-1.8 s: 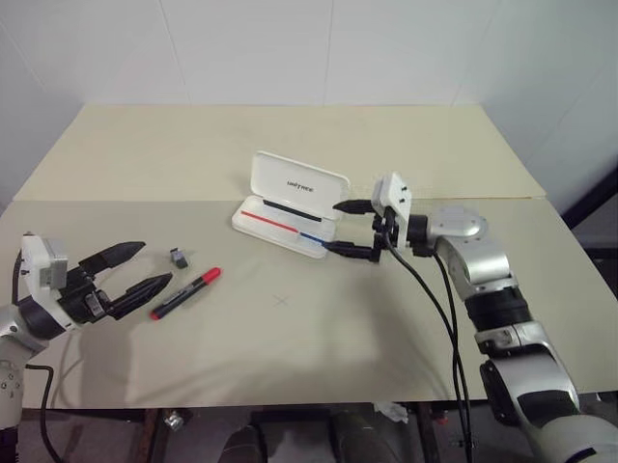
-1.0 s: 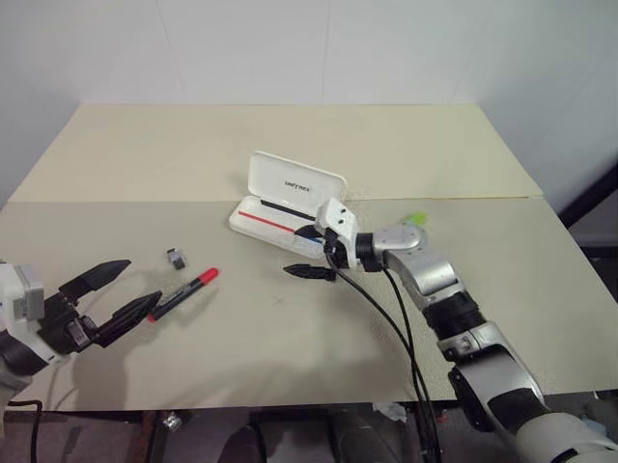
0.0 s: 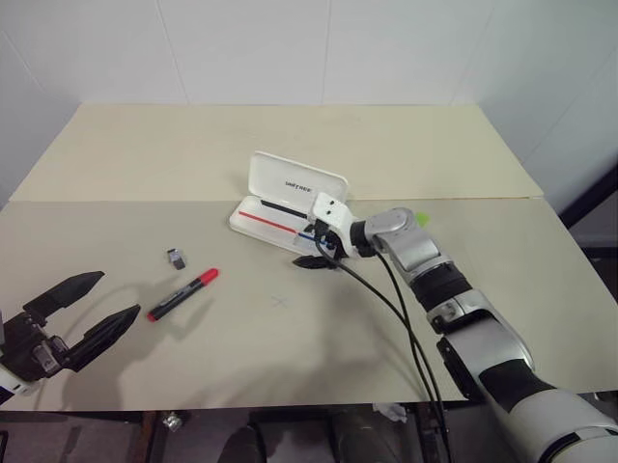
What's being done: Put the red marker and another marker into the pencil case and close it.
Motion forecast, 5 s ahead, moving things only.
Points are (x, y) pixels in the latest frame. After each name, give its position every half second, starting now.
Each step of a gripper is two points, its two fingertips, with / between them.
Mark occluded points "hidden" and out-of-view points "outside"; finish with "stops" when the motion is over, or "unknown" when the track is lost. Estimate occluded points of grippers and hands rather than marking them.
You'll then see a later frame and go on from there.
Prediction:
white pencil case: (289, 205) (286, 205) (286, 205) (285, 203) (289, 195) (303, 201) (310, 242) (304, 268) (303, 265) (302, 261) (301, 257)
left gripper: (104, 273)/(140, 306) (107, 269)/(143, 302) (108, 269)/(144, 302) (117, 271)/(151, 306) (126, 271)/(162, 307) (136, 272)/(174, 309) (141, 276)/(176, 312) (141, 273)/(177, 309) (148, 271)/(182, 307) (154, 268)/(186, 304) (153, 265)/(185, 304)
right gripper: (303, 230)/(292, 261) (302, 232)/(294, 266) (298, 244)/(291, 278) (297, 243)/(292, 260) (301, 237)/(298, 245) (322, 245)/(319, 254) (340, 282)/(339, 290) (337, 307)/(338, 318) (334, 296)/(338, 325) (331, 285)/(339, 331) (333, 254)/(334, 304)

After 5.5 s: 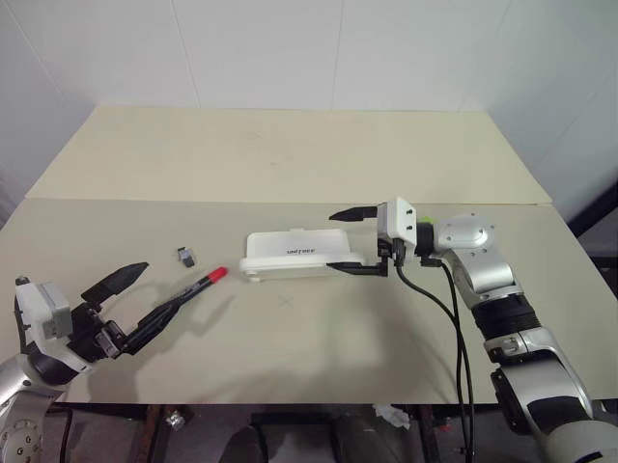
white pencil case: (299, 255) (302, 267) (303, 275) (303, 275) (302, 275) (301, 275) (303, 276) (305, 276) (310, 275) (321, 267) (334, 266)
black marker with red cap: (192, 292) (193, 292) (192, 292) (193, 292) (187, 286) (188, 288) (216, 276) (255, 249) (291, 248) (312, 257) (323, 264)
green highlighter: (413, 235) hidden (414, 235) (414, 235) (414, 235) (413, 235) (415, 236) (417, 236) (422, 237) (432, 240) (444, 243)
left gripper: (149, 263)/(181, 304) (144, 267)/(177, 293) (154, 270)/(182, 289) (180, 273)/(199, 296) (185, 277)/(196, 291) (188, 284)/(195, 292) (212, 272)/(219, 282) (249, 246)/(255, 258) (284, 244)/(289, 257) (304, 251)/(309, 264) (317, 258)/(320, 271)
right gripper: (328, 218)/(326, 264) (330, 198)/(324, 245) (330, 188)/(321, 235) (335, 178)/(322, 224) (336, 172)/(321, 217) (335, 171)/(319, 215) (338, 165)/(321, 210) (345, 157)/(326, 201) (382, 175)/(363, 217) (402, 215)/(394, 259) (401, 237)/(401, 283)

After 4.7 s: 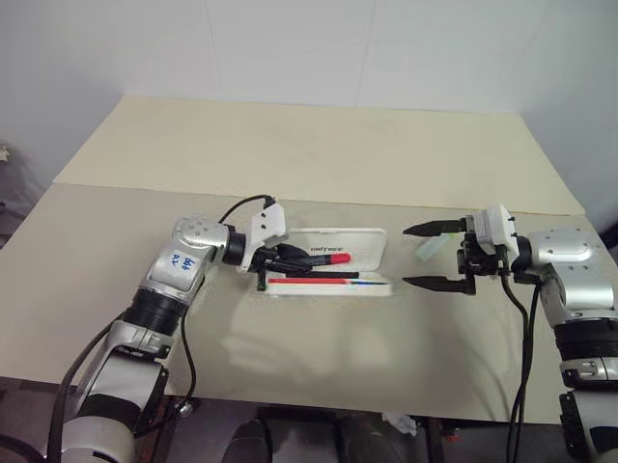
white pencil case: (326, 262) (340, 268) (336, 275) (334, 278) (333, 278) (329, 277) (332, 277) (329, 277) stops
black marker with red cap: (317, 260) (327, 266) (327, 264) (332, 264) (348, 268) (330, 271) (333, 284) (325, 283) stops
left gripper: (309, 255)/(313, 267) (322, 260)/(325, 274) (321, 258)/(325, 271) (326, 257)/(330, 271) (341, 261)/(346, 276) (324, 265)/(329, 280) (324, 278)/(329, 292) (324, 264)/(334, 305) (331, 264)/(339, 318) (286, 256)/(293, 313) (265, 246)/(272, 303)
right gripper: (403, 231)/(402, 279) (400, 240)/(401, 286) (396, 240)/(396, 284) (400, 238)/(398, 280) (411, 233)/(407, 275) (434, 255)/(432, 297) (431, 255)/(428, 297) (431, 251)/(426, 293) (427, 228)/(406, 258) (430, 223)/(398, 239) (441, 227)/(403, 233)

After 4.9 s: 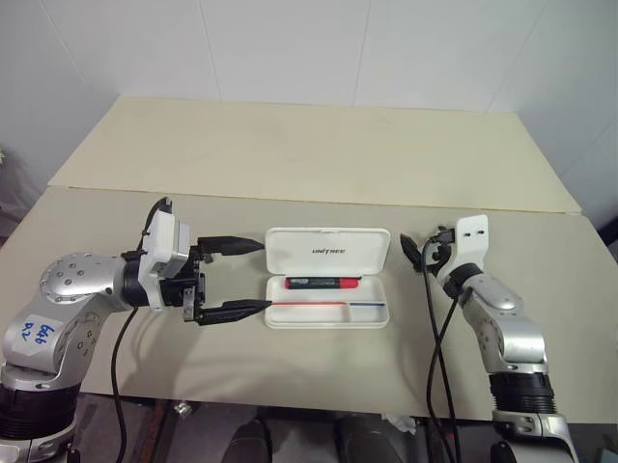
green highlighter: (437, 241) (433, 240) (432, 240) hidden (404, 222) (395, 154) (340, 146) (322, 255) (292, 303) (277, 304) (289, 300)
small grey eraser: (207, 256) (202, 256) (202, 256) (199, 256) (193, 257) stops
left gripper: (266, 247)/(272, 303) (262, 245)/(270, 302) (256, 245)/(265, 302) (250, 243)/(261, 300) (247, 242)/(260, 298) (247, 240)/(260, 297) (247, 254)/(260, 309) (226, 259)/(242, 313) (201, 270)/(217, 328) (180, 286)/(197, 341) (179, 286)/(198, 340)
right gripper: (439, 227)/(401, 234) (446, 229)/(409, 231) (442, 233)/(408, 231) (422, 228)/(406, 230) (410, 219)/(396, 222) (404, 160)/(388, 163) (353, 147)/(333, 161) (324, 244)/(320, 266) (292, 290)/(291, 311) (279, 293)/(277, 313) (289, 288)/(288, 308)

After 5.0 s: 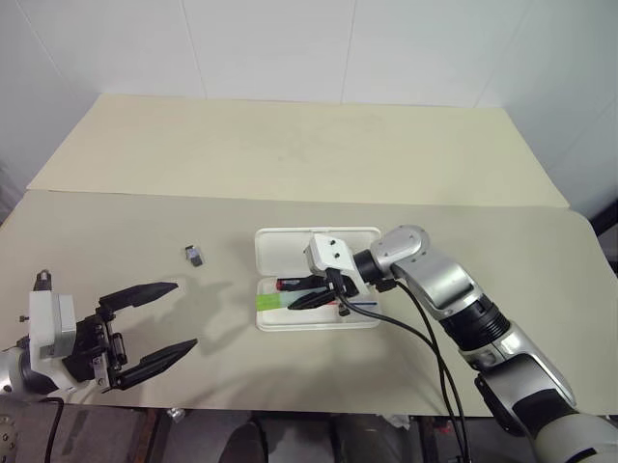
green highlighter: (289, 300) (293, 313) (292, 310) (293, 308) (294, 307) (297, 307) (298, 307) stops
small grey eraser: (194, 256) (194, 256) (194, 256) (195, 255) (196, 255) (197, 253) (197, 253) (194, 249) (200, 228) (262, 191) (333, 186)
left gripper: (179, 286)/(198, 340) (179, 279)/(199, 335) (179, 276)/(200, 331) (151, 258)/(183, 295) (122, 241)/(167, 260) (142, 239)/(180, 248) (173, 243)/(200, 249) (193, 242)/(207, 246) (199, 224)/(208, 229) (262, 185)/(271, 195) (336, 179)/(343, 193)
right gripper: (289, 288)/(288, 308) (281, 289)/(290, 326) (291, 279)/(298, 324) (297, 267)/(306, 313) (304, 255)/(313, 302) (308, 247)/(316, 295) (311, 242)/(317, 289) (315, 235)/(320, 283) (328, 225)/(330, 271) (363, 227)/(366, 271) (395, 240)/(399, 283)

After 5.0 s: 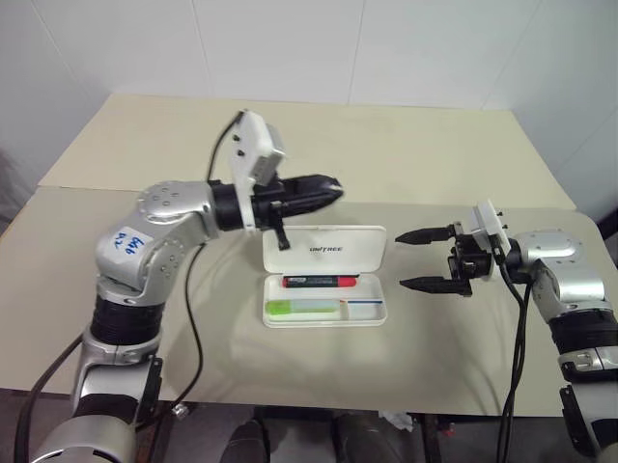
small grey eraser: (333, 186) (367, 263) (372, 276) (379, 289) (379, 296) (372, 306) stops
left gripper: (336, 179)/(343, 193) (370, 258)/(376, 272) (376, 272)/(380, 283) (383, 284)/(387, 294) (382, 290)/(388, 302) (378, 290)/(390, 318) (359, 252)/(376, 293) (288, 199)/(307, 229) (235, 187)/(241, 194) (242, 197)/(246, 202) (265, 218)/(267, 222)
right gripper: (395, 240)/(399, 283) (410, 252)/(413, 292) (418, 257)/(420, 297) (418, 261)/(420, 301) (416, 263)/(417, 303) (414, 263)/(415, 301) (416, 256)/(417, 295) (414, 244)/(413, 281) (411, 233)/(409, 270) (417, 230)/(415, 267) (424, 230)/(421, 267)

